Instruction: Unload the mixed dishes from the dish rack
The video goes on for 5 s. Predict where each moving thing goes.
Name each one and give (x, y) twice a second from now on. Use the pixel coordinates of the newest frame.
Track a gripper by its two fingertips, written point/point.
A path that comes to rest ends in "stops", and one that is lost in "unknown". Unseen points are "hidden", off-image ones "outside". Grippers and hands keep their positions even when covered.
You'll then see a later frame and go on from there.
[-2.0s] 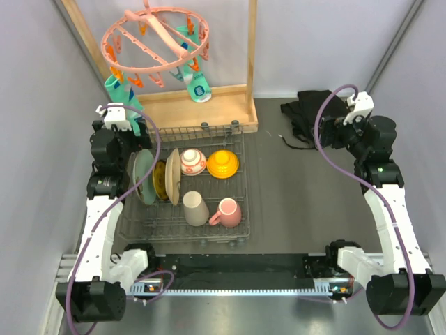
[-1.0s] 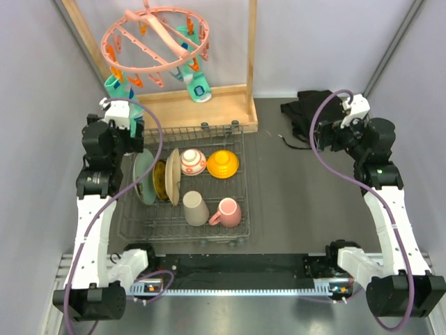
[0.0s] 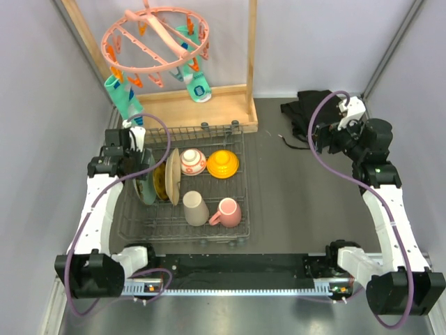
green flower plate: (145, 177) (145, 177) (145, 177) (145, 177) (144, 176) (143, 172) (141, 166) (138, 152) (153, 125) (203, 126) (207, 126)
robot's left gripper: (121, 170)/(142, 174) (127, 168)/(142, 170) (134, 168)/(139, 169) (134, 169)/(138, 169) (134, 167)/(139, 168) (134, 161)/(137, 162) (130, 156)/(134, 157) (123, 143)/(126, 143) (137, 117)/(141, 117) (182, 112)/(183, 113) (186, 111)/(187, 113)
robot's right gripper: (308, 136)/(332, 127) (308, 136)/(332, 127) (308, 136)/(332, 127) (308, 136)/(332, 127) (308, 136)/(332, 127) (307, 137)/(330, 128) (306, 137)/(330, 128) (304, 139)/(327, 130) (298, 118)/(316, 103) (271, 114)/(278, 97) (242, 122)/(247, 106)

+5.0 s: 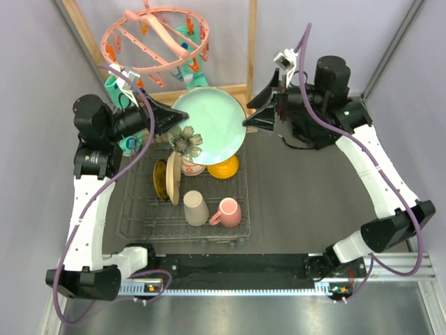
green flower plate: (207, 126) (210, 126) (217, 122) (246, 115) (302, 131) (318, 156) (324, 170) (322, 173) stops
robot's left gripper: (186, 111)/(187, 113) (189, 112)/(190, 113) (187, 108)/(191, 113) (176, 99)/(191, 110) (175, 110)/(192, 122) (182, 127)/(196, 138) (183, 132)/(197, 142) (182, 134)/(197, 144) (183, 135)/(197, 146) (182, 137)/(197, 148) (181, 139)/(196, 151)
robot's right gripper: (242, 122)/(247, 106) (225, 126)/(228, 115) (224, 123)/(225, 121) (245, 121)/(246, 121) (317, 135)/(318, 135) (330, 165)/(331, 165) (336, 173)/(336, 173) (332, 176)/(333, 176) (332, 176)/(334, 178) (333, 174)/(338, 178) (340, 174)/(347, 177)

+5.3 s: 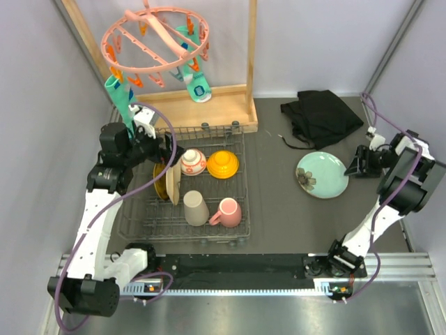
robot's left gripper: (164, 140)/(185, 148) (137, 145)/(162, 149) (137, 159)/(160, 162) (145, 170)/(161, 172) (155, 173)/(162, 174) (156, 173)/(160, 174) (155, 168)/(158, 168) (154, 167)/(157, 168) (157, 167)/(165, 169) (150, 155)/(164, 158) (158, 146)/(176, 152)
robot's right gripper: (346, 174)/(356, 177) (355, 148)/(374, 146) (351, 148)/(371, 145) (351, 148)/(370, 145) (350, 148)/(369, 144) (348, 150)/(367, 147) (348, 150)/(366, 147) (347, 152)/(365, 149) (347, 152)/(365, 149) (345, 155)/(363, 152) (345, 155)/(363, 152)

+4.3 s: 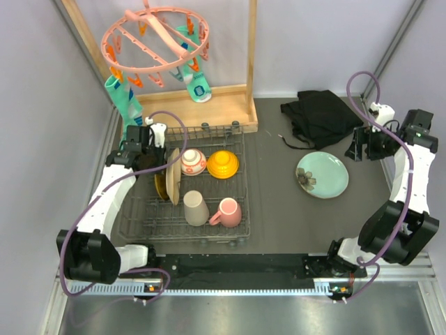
cream bird plate: (173, 177) (173, 177) (173, 177) (173, 177) (173, 177) (172, 178) (170, 179) (171, 177) (171, 175) (172, 168) (175, 156)
wire dish rack: (186, 184) (186, 184) (186, 184) (186, 184) (186, 184) (185, 186) (182, 191) stops
robot's left gripper: (156, 166)/(164, 168) (148, 140)/(167, 145) (161, 149)/(180, 156) (162, 156)/(179, 164) (163, 160)/(176, 167) (167, 161)/(173, 164) (168, 160)/(170, 161) (168, 158)/(170, 159) (168, 156)/(171, 158) (167, 150)/(170, 152) (169, 136)/(171, 137)
robot's right gripper: (346, 154)/(364, 151) (345, 155)/(363, 152) (344, 156)/(362, 153) (342, 158)/(359, 155) (340, 162)/(357, 159) (340, 162)/(357, 159) (340, 162)/(357, 159) (340, 162)/(357, 159) (338, 165)/(355, 161) stops

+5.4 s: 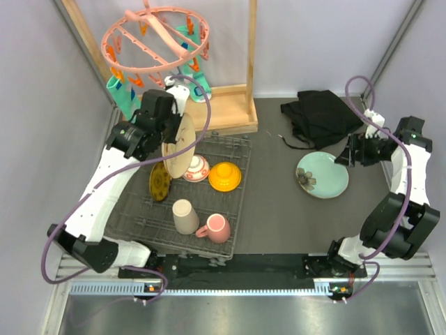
cream bird plate: (178, 145) (214, 145) (228, 151) (231, 157) (230, 156) (238, 158) (273, 150) (315, 151) (322, 163) (324, 169) (324, 170)
robot's left gripper: (169, 128)/(171, 129) (202, 126)/(204, 127) (217, 131)/(218, 132) (220, 135)/(221, 137) (220, 135)/(221, 137) (211, 121)/(223, 135) (193, 109)/(212, 125) (196, 134)/(213, 148) (197, 142)/(214, 156) stops
robot's right gripper: (335, 161)/(350, 158) (300, 140)/(309, 124) (272, 144)/(277, 127) (246, 151)/(250, 132) (238, 150)/(239, 146) (245, 153)/(246, 151) (289, 138)/(290, 137) (327, 153)/(329, 153) (335, 170)/(337, 170) (333, 172)/(334, 172) (333, 173)/(335, 174)

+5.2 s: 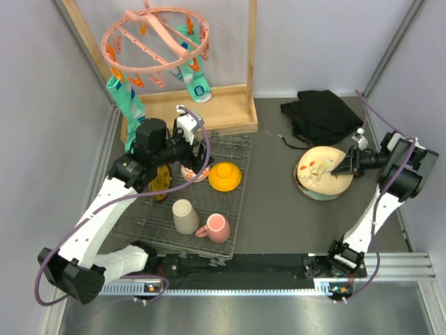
robot's left gripper: (199, 143)/(215, 158) (199, 144)/(215, 159) (199, 144)/(215, 159) (199, 144)/(214, 160) (186, 139)/(204, 152) (179, 140)/(198, 153) (162, 141)/(183, 152) (146, 146)/(167, 157) (136, 156)/(156, 164) (145, 165)/(162, 172) (151, 170)/(159, 173)
robot's right gripper: (332, 174)/(335, 176) (332, 173)/(337, 176) (340, 173)/(349, 175) (339, 174)/(349, 176) (336, 173)/(346, 173) (336, 176)/(346, 176) (340, 172)/(353, 171) (351, 154)/(369, 150) (346, 151)/(364, 146) (344, 154)/(361, 150) (342, 156)/(359, 151)

